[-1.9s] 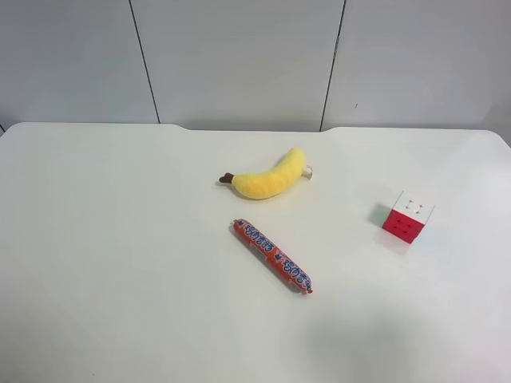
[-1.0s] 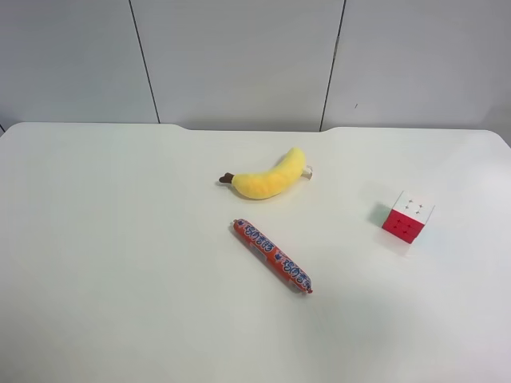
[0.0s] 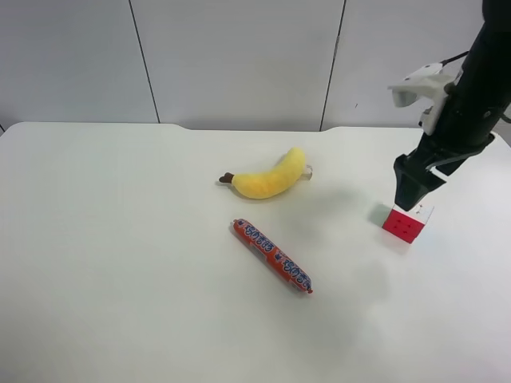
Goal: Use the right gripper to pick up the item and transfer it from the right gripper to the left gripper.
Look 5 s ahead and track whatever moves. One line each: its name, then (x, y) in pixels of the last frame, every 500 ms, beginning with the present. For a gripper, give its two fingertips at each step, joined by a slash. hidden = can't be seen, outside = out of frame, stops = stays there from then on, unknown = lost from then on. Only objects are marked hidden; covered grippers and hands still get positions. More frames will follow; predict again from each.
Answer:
Rubik's cube: (408, 217) (408, 217) (408, 217) (408, 217) (408, 217) (407, 218) (407, 218) (388, 211) (331, 204) (273, 197) (209, 190)
right gripper: (406, 210)/(398, 200) (410, 217)/(409, 200) (413, 225)/(421, 200) (407, 228)/(420, 200) (403, 226)/(417, 202) (404, 228)/(416, 206) (406, 230)/(416, 207) (388, 224)/(398, 199) (332, 221)/(345, 188) (277, 219)/(292, 178) (215, 216)/(234, 166)

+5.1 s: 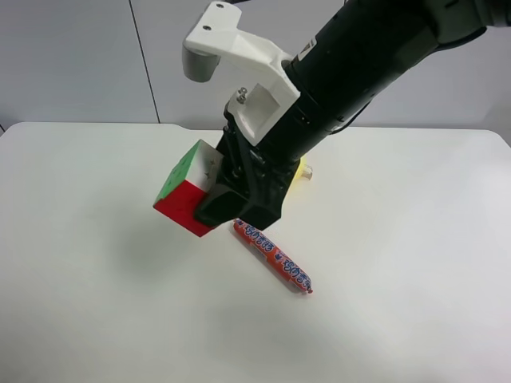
Rubik's cube: (194, 188) (177, 191) (160, 193) (149, 188) (139, 184) (129, 179) (126, 177) (119, 175) (108, 171) (91, 176) (80, 190)
left gripper: outside outside (68, 175)/(6, 201) (87, 166)/(28, 200) (106, 157)/(50, 198) (125, 148)/(72, 196) (128, 145)/(75, 195) (129, 143)/(77, 194) (129, 148)/(75, 195) (124, 156)/(68, 197) (116, 160)/(68, 196)
right gripper: (200, 215)/(220, 163) (182, 221)/(203, 162) (164, 227)/(186, 162) (153, 222)/(176, 157) (142, 217)/(167, 151) (131, 212)/(157, 146) (126, 210)/(154, 143) (118, 208)/(149, 140) (107, 204)/(138, 136) (91, 208)/(123, 140) (81, 220)/(113, 150)

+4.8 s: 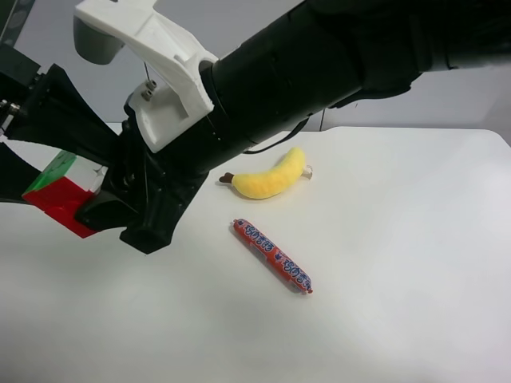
Rubik's cube: (77, 184) (83, 195) (87, 204) (85, 208) (86, 212) (86, 213) (86, 213) (83, 217) (82, 219) (81, 220) (74, 221)
left gripper: (118, 156)/(64, 197) (114, 163)/(73, 194) (110, 170)/(80, 192) (107, 175)/(79, 196) (105, 180)/(80, 200) (105, 180)/(80, 201) (104, 181)/(80, 201) (102, 186)/(78, 205) (101, 188)/(77, 207) (101, 189)/(76, 208) (94, 193)/(67, 210)
right gripper: (79, 217)/(112, 148) (84, 224)/(115, 153) (86, 231)/(114, 156) (82, 239)/(108, 150) (114, 247)/(142, 141) (262, 266)/(273, 148) (405, 305)/(400, 173) (504, 381)/(492, 251) outside outside outside

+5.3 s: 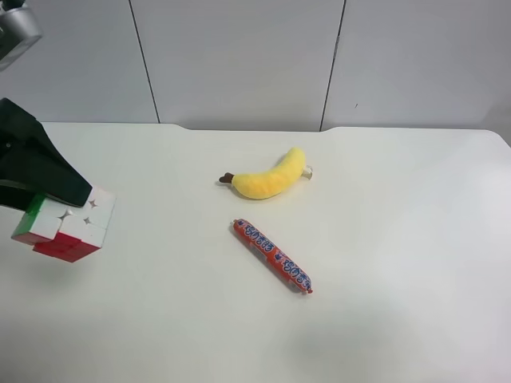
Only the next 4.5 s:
Rubik's cube: (65, 220) (51, 201) (72, 211) (90, 209) (93, 213) (97, 215) stops
left gripper: (86, 197)/(57, 212) (76, 187)/(40, 193) (96, 204)/(60, 199) (98, 191)/(62, 179) (79, 165)/(32, 144) (63, 144)/(8, 116) outside outside outside outside

